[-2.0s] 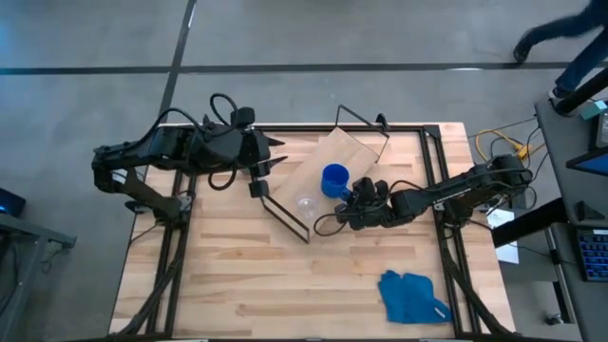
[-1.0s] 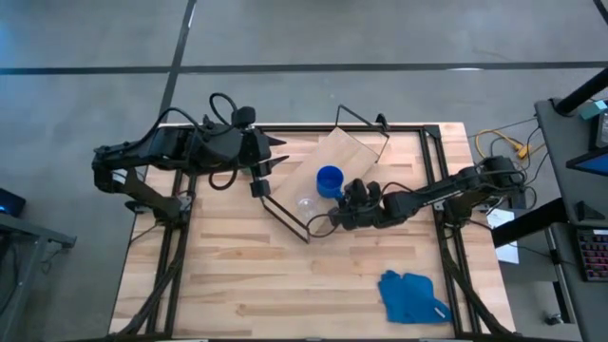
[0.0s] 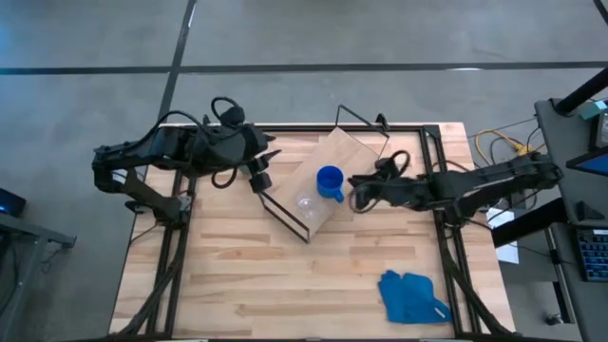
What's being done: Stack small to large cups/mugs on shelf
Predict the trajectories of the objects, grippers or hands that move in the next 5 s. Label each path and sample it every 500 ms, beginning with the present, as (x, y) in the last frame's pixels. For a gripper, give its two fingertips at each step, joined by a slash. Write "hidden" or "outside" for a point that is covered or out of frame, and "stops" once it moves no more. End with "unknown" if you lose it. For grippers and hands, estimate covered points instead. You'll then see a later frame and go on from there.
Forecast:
green cup: (244, 161) (244, 161) (244, 161) (244, 161) (244, 161) (244, 161) (244, 161) (244, 161) (246, 158) (255, 146) (264, 134)
robot's left gripper: (276, 137)/(280, 147) (244, 129)/(250, 136) (242, 123)/(248, 129) (250, 125)/(256, 130) (247, 139)/(253, 144) (247, 153)/(252, 157) (248, 158)/(254, 162) (249, 158)/(255, 162) (246, 163)/(252, 167) (251, 164)/(251, 164) (262, 151)/(262, 151)
robot's right gripper: (348, 179)/(352, 177) (358, 172)/(361, 170) (355, 176)/(358, 174) stops

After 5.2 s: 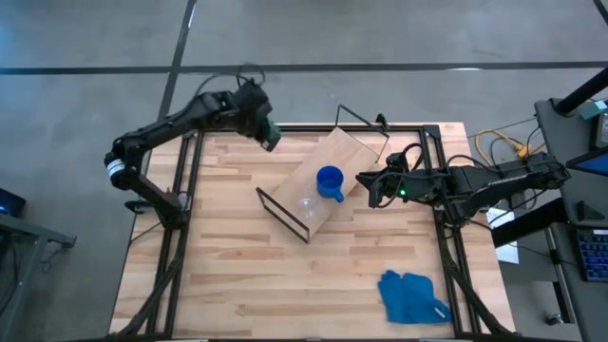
green cup: (268, 129) (292, 106) (321, 122) (341, 140) (347, 146) (346, 151) stops
robot's left gripper: (270, 133)/(270, 133) (288, 107)/(288, 107) (318, 124)/(318, 124) (340, 141)/(340, 141) (346, 149)/(346, 149) (348, 155)/(348, 155) stops
robot's right gripper: (356, 176)/(359, 174) (356, 176)/(359, 174) (356, 176)/(359, 174) (360, 173)/(363, 171) (363, 174)/(366, 172) (363, 174)/(366, 172) (365, 174)/(368, 171) (365, 172)/(368, 171) (368, 165)/(368, 165) (363, 160)/(363, 160) (360, 157)/(360, 157)

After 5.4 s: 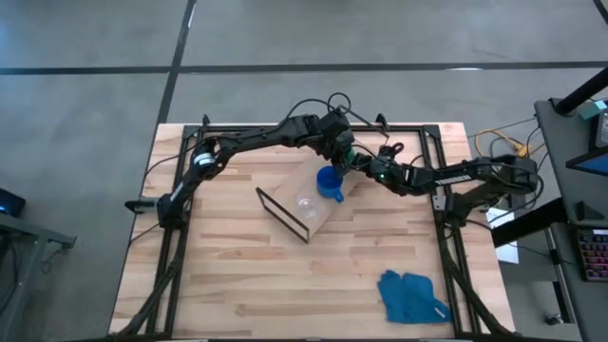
robot's left gripper: (349, 158)/(349, 158) (350, 159)/(350, 159) (351, 157)/(352, 159) (352, 156)/(353, 159) (353, 155)/(355, 158) (357, 151)/(358, 154) (348, 160)/(349, 162) (339, 188)/(339, 188) (334, 200)/(334, 200) (337, 199)/(337, 199) (335, 194)/(335, 194)
robot's right gripper: (357, 158)/(357, 158) (357, 158)/(357, 158) (357, 159)/(357, 159) (360, 156)/(360, 156) (361, 155)/(361, 155) (368, 150)/(368, 150) (370, 156)/(370, 156) (363, 176)/(363, 176) (357, 180)/(357, 180) (355, 180)/(355, 180) (347, 182)/(347, 182)

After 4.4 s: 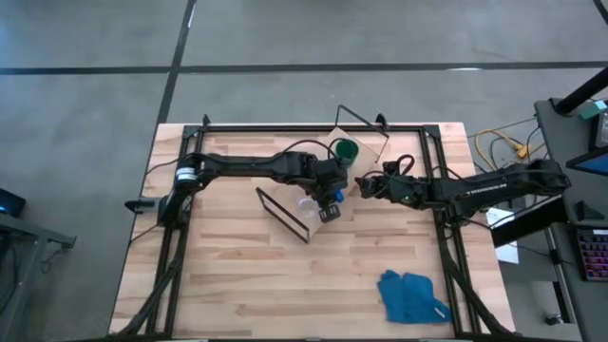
robot's left gripper: (336, 200)/(336, 200) (336, 194)/(336, 194) (333, 193)/(333, 193) (331, 190)/(331, 190) (332, 190)/(332, 190) (293, 185)/(293, 185) (230, 162)/(230, 162) (214, 169)/(214, 169) (206, 179)/(206, 179) (214, 183)/(214, 183) (227, 197)/(227, 197)
robot's right gripper: (355, 179)/(355, 179) (349, 182)/(349, 182) (342, 182)/(342, 182) (342, 181)/(342, 181) (350, 174)/(350, 174) (378, 181)/(378, 181) (382, 178)/(382, 178) (375, 177)/(375, 177) (388, 174)/(388, 174) stops

